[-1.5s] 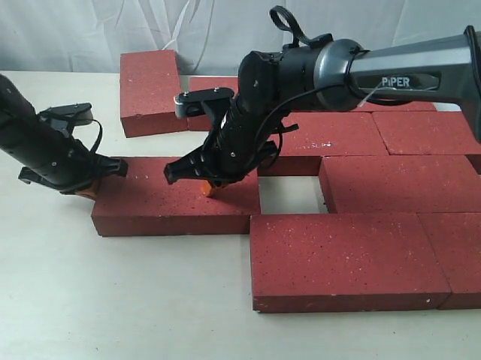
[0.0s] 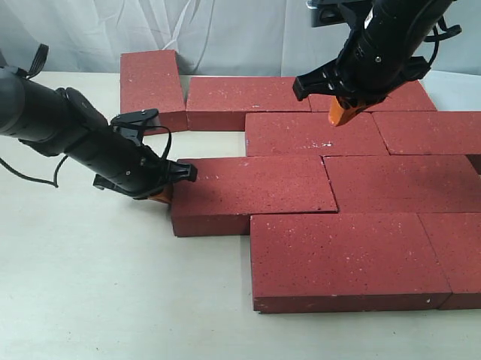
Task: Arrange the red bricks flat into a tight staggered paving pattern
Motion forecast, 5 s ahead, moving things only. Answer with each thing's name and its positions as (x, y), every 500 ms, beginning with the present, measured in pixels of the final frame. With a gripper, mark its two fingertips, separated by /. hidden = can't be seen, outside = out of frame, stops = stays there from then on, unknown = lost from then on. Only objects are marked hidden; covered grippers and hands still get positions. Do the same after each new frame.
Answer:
red brick: (153, 92) (153, 92) (153, 92) (153, 92) (153, 92) (153, 92) (143, 99) (133, 118) (115, 148) stops
robot's left gripper: (180, 203)/(180, 203) (172, 199)/(172, 199) (177, 195)/(177, 195) (145, 163)/(145, 163) (106, 68)/(106, 68) (142, 95)/(142, 95) (136, 107)/(136, 107) (122, 132)/(123, 132) (90, 173)/(90, 173) (22, 165)/(22, 165) (65, 195)/(65, 195)
robot's right gripper: (333, 122)/(333, 122) (334, 137)/(334, 137) (307, 195)/(307, 195) (305, 161)/(305, 161) (297, 125)/(297, 125) (291, 128)/(291, 128) (290, 133)/(290, 133) (283, 162)/(283, 162) (251, 175)/(251, 175) (209, 186)/(209, 186) (167, 175)/(167, 175)

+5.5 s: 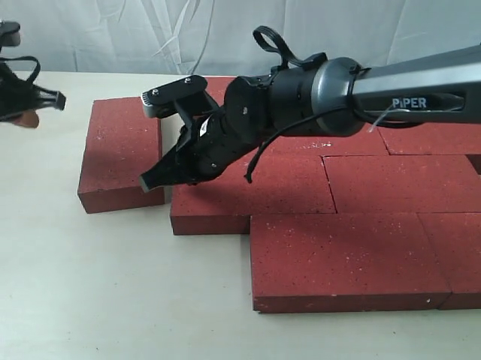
red brick: (123, 152) (123, 152) (121, 151) (98, 156) (86, 161) (90, 164) (90, 162) (90, 158) (89, 154) (94, 147) (101, 140)
robot's left gripper: (38, 119)/(39, 119) (111, 100)/(111, 100) (108, 122)/(109, 122) (73, 139)/(73, 139) (59, 142)/(59, 142) (64, 137)/(65, 137) (74, 133)/(75, 133) (75, 136)/(75, 136) (77, 137)/(77, 137) (78, 120)/(78, 120) (74, 119)/(74, 120)
robot's right gripper: (177, 177)/(177, 177) (133, 211)/(133, 211) (150, 199)/(150, 199) (156, 176)/(156, 176) (149, 147)/(149, 147) (147, 156)/(147, 156) (74, 237)/(74, 237) (135, 198)/(135, 198) (152, 178)/(152, 178) (129, 186)/(129, 186) (151, 152)/(151, 152)

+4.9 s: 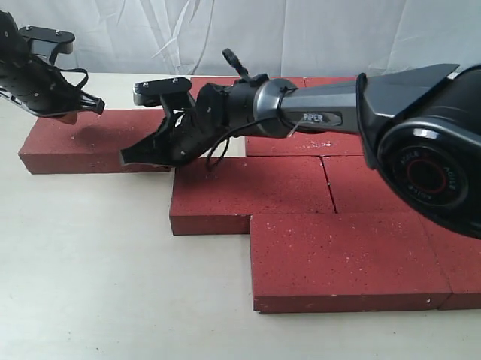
red brick: (100, 140) (104, 138) (108, 135) (113, 133) (112, 136) (112, 139) (124, 142) (138, 146) (156, 144) (172, 141) (174, 142)
robot's left gripper: (76, 120)/(77, 120) (30, 112)/(30, 112) (43, 126)/(43, 126) (38, 110)/(39, 110) (46, 127)/(46, 127) (45, 134)/(45, 134) (47, 137)/(47, 137) (69, 147)/(69, 147) (101, 142)/(101, 142) (116, 136)/(116, 136) (98, 141)/(98, 141)
robot's right gripper: (153, 161)/(153, 161) (134, 103)/(134, 103) (147, 133)/(147, 133) (145, 108)/(145, 108) (155, 128)/(155, 128) (155, 136)/(155, 136) (155, 145)/(155, 145) (182, 142)/(182, 142) (211, 143)/(211, 143) (224, 142)/(224, 142) (224, 138)/(224, 138)

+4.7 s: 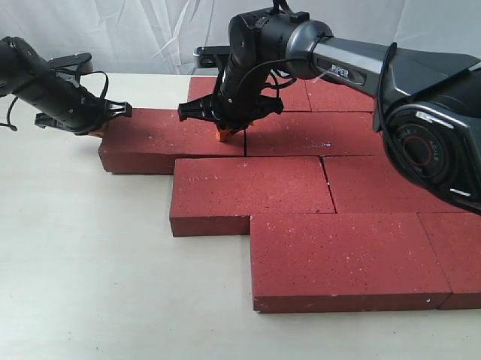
robot's left gripper: (118, 135)/(118, 135) (85, 141)/(86, 141) (114, 144)/(114, 144) (104, 149)/(105, 149) (66, 150)/(66, 150) (38, 153)/(38, 153) (6, 164)/(7, 164) outside outside stops
robot's right gripper: (227, 143)/(227, 143) (228, 126)/(228, 126) (234, 104)/(234, 104) (237, 103)/(237, 103) (292, 128)/(292, 128) (392, 145)/(392, 145) (436, 157)/(436, 157) outside outside outside outside

